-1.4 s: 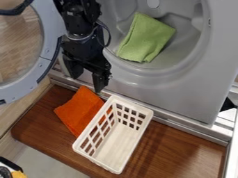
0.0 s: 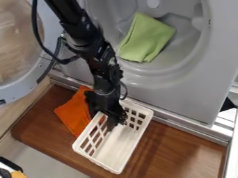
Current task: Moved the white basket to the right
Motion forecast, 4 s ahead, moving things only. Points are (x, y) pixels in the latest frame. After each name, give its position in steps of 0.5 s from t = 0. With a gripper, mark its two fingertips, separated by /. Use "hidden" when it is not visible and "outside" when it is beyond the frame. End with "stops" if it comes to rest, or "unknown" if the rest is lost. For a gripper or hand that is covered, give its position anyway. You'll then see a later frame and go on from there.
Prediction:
white plastic basket: (113, 134) (121, 133) (138, 137) (170, 147) (201, 157) (193, 162) (189, 164) (189, 161) (189, 159)
black robot gripper: (93, 121)/(110, 130) (103, 114)/(113, 122) (122, 113)/(128, 119) (153, 119)/(160, 125) (184, 124)/(193, 130) (173, 136)/(181, 141) (167, 144)/(174, 149) (165, 139)/(183, 151) (164, 128)/(193, 148)

